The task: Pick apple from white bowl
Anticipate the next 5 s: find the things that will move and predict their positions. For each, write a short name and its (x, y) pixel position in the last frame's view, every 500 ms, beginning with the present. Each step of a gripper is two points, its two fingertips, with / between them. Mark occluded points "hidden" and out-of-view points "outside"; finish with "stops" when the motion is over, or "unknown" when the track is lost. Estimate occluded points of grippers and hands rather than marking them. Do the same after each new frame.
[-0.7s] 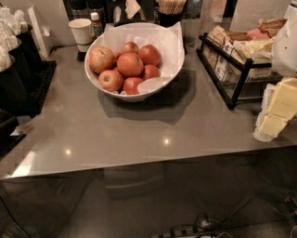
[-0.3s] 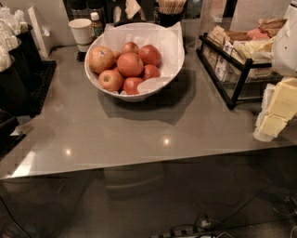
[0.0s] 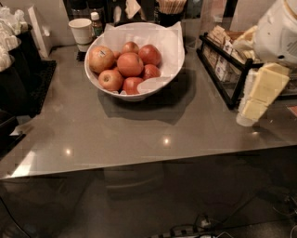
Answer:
robot gripper with yellow fingers: (244, 122)/(234, 45) (224, 104)/(212, 32) (212, 98)/(204, 28) (201, 95)/(200, 25) (185, 85)/(190, 17) (164, 78)/(171, 14) (148, 74)/(155, 13) (135, 72)/(142, 12) (124, 73)/(134, 15) (106, 70)/(110, 16) (98, 72)/(100, 20)

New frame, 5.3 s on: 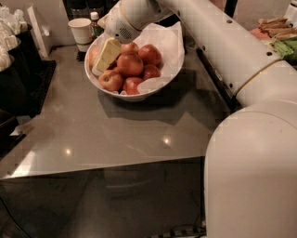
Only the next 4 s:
red-yellow apple with sticker: (101, 59) (101, 59) (101, 59) (102, 59) (104, 57) (106, 55) (109, 45) (107, 31) (111, 27)
robot gripper with yellow fingers: (96, 73)/(98, 23) (93, 76)/(95, 30) (93, 77)/(97, 36) (94, 76)/(100, 41) (97, 73)/(103, 42) (101, 69)/(105, 42) (104, 59)/(108, 32) (105, 47)/(107, 18) (111, 44)/(110, 13)

